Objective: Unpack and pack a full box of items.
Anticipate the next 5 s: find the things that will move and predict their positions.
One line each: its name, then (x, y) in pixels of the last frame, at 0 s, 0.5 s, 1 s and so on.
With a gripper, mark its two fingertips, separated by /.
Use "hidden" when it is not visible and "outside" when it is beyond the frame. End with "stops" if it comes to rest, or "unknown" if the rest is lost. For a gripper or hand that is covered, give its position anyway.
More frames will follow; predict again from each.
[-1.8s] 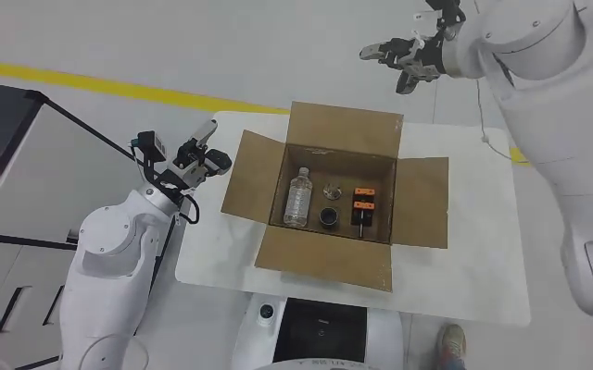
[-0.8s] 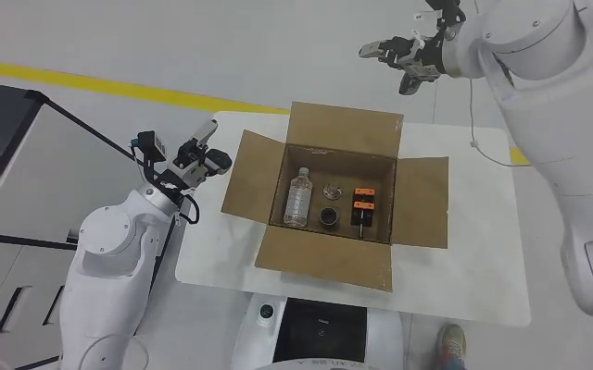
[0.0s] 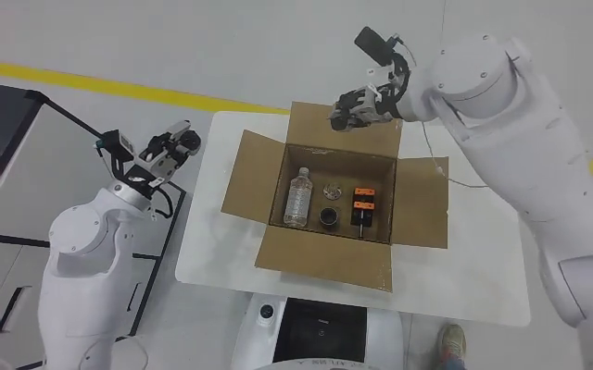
robot's left gripper: (194, 132)/(186, 117) (195, 151)/(175, 115) stops
robot's right gripper: (326, 116)/(328, 117) (291, 148)/(331, 159) (272, 177)/(315, 185) (287, 195)/(313, 197) (286, 198)/(314, 199) (288, 201)/(312, 203) (285, 204)/(314, 206) (284, 207)/(317, 209) (286, 209)/(316, 211) (283, 207)/(314, 208) (282, 204)/(309, 205)

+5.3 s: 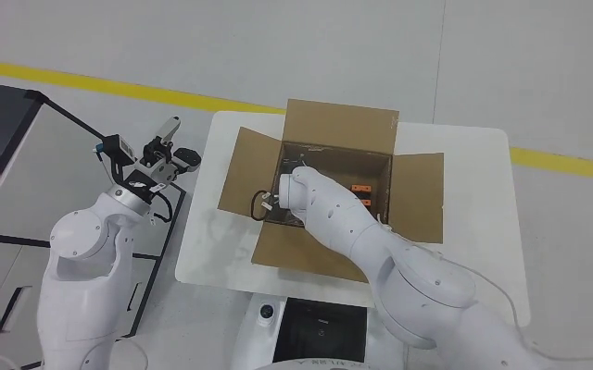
clear plastic water bottle: (296, 196) (296, 196) hidden hidden (300, 182) (320, 174) (380, 163) (405, 162) (427, 141) (468, 111) (507, 114)
robot's right gripper: (282, 204)/(309, 205) (282, 205)/(309, 205) (283, 202)/(310, 203) (277, 199)/(304, 200) (280, 201)/(308, 203) (301, 186)/(332, 187) (350, 174)/(390, 175) (372, 170)/(417, 173) (377, 155)/(423, 157) (429, 109)/(483, 104) (439, 109)/(494, 104)

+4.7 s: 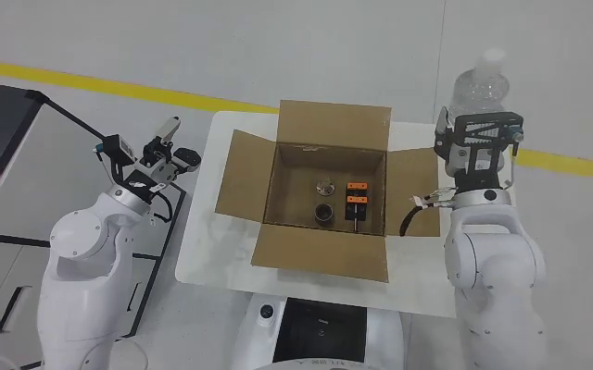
clear plastic water bottle: (477, 111) (526, 117) (576, 145) (529, 156) (504, 163) (489, 167) (475, 170) (464, 173) (460, 180) stops
robot's right gripper: (434, 109)/(488, 105) (479, 109)/(539, 105) (533, 135)/outside (500, 146)/(546, 143) (475, 156)/(514, 155) (461, 162)/(493, 164) (448, 166)/(478, 168) (439, 170)/(468, 171) (434, 178)/(463, 178) (431, 180)/(470, 180) (434, 176)/(485, 175)

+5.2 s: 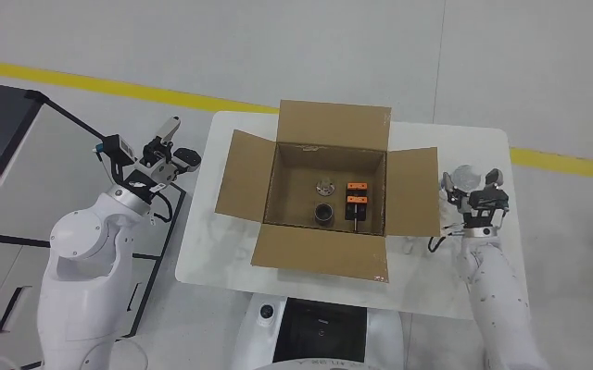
robot's right gripper: (440, 174)/(496, 169) (469, 167)/(546, 154) (478, 169)/(580, 136) (479, 167)/(579, 140) (356, 172)/(410, 128) (308, 190)/(342, 152) (301, 187)/(333, 157) (314, 204)/(339, 183) (325, 204)/(346, 195) (321, 210)/(336, 202) (320, 212)/(334, 205)

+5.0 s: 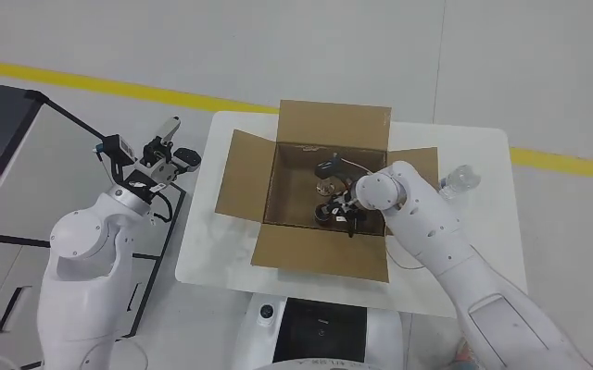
dark metal cylinder: (323, 214) (321, 211) (326, 202) (393, 204) (459, 205) (468, 208) (462, 211) (456, 218) (451, 227) stops
robot's right gripper: (320, 212)/(334, 205) (320, 210)/(329, 205) (320, 193)/(321, 192) (371, 178)/(372, 177) (450, 186)/(452, 185) (527, 222)/(529, 223) (467, 216)/(468, 216) (466, 220)/(467, 221) (455, 228)/(456, 228) (454, 227)/(456, 228) (448, 222)/(470, 229)

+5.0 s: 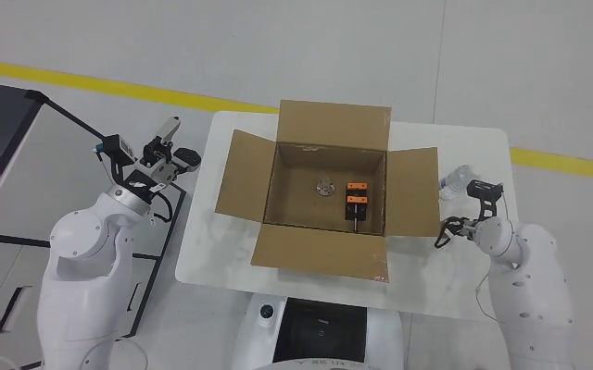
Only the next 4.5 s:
robot's right gripper: (448, 222)/(470, 229) (476, 201)/(502, 208) (401, 157)/(426, 155) (389, 160)/(417, 157) (316, 176)/(357, 155) (306, 194)/(340, 174) (308, 193)/(335, 175) (316, 189)/(326, 182) (311, 176)/(315, 173) (348, 157)/(355, 153)

